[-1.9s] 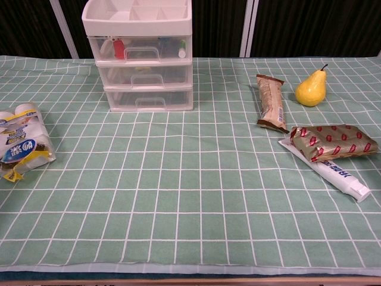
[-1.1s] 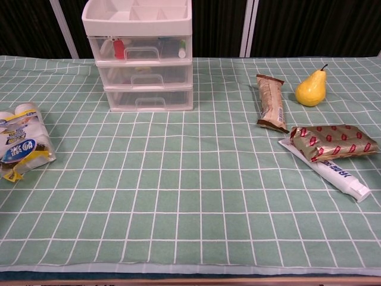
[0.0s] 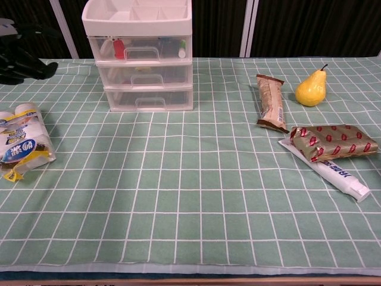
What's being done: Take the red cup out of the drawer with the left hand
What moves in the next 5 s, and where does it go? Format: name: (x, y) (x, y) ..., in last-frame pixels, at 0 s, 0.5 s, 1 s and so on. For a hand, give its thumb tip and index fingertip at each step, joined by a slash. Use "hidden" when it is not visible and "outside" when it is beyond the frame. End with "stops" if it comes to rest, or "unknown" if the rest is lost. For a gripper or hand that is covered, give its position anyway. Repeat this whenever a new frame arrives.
left robot hand: (55, 65)/(59, 35) (107, 73)/(108, 54) (134, 73)/(136, 59) (147, 72)/(148, 59) (153, 71)/(153, 59) (157, 70)/(158, 59) (158, 71)/(160, 60) (158, 72)/(161, 62) (153, 76)/(158, 66) (146, 79)/(153, 68) (140, 63)/(151, 46)

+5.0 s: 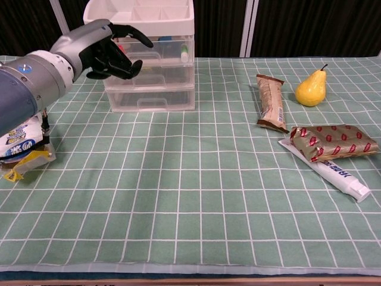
small red cup: (119, 55) (119, 55) (119, 55) (118, 61) (118, 70) (118, 77) stops
clear plastic drawer: (143, 50) (143, 50) (143, 50) (142, 55) (143, 62) (142, 67) stops
miniature soccer ball: hidden hidden (107, 50) (107, 51) (107, 54) (105, 58) (102, 73) (99, 83) stops
left robot hand: (140, 63)/(151, 46) (122, 49)/(132, 35) (113, 57)/(121, 49) (110, 56)/(119, 54) (110, 64)/(120, 63) (113, 70)/(119, 55) (110, 57)/(118, 38) (108, 45)/(123, 25) (110, 47)/(138, 29) (99, 62)/(129, 49) (98, 71)/(126, 60)

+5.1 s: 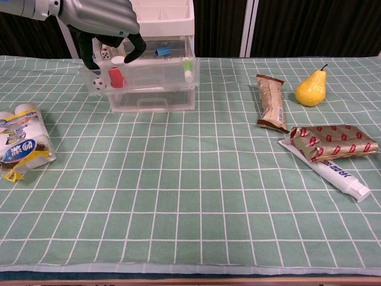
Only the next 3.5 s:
small red cup: (117, 78) (117, 79) (116, 79) (120, 69) (127, 38) (117, 69) (110, 134) (113, 172)
left robot hand: (99, 72)/(126, 61) (102, 76)/(126, 67) (108, 74)/(121, 70) (111, 65)/(124, 60) (116, 34)/(131, 27) (105, 65)/(121, 57) (99, 130)/(114, 123) (99, 171)/(119, 161)

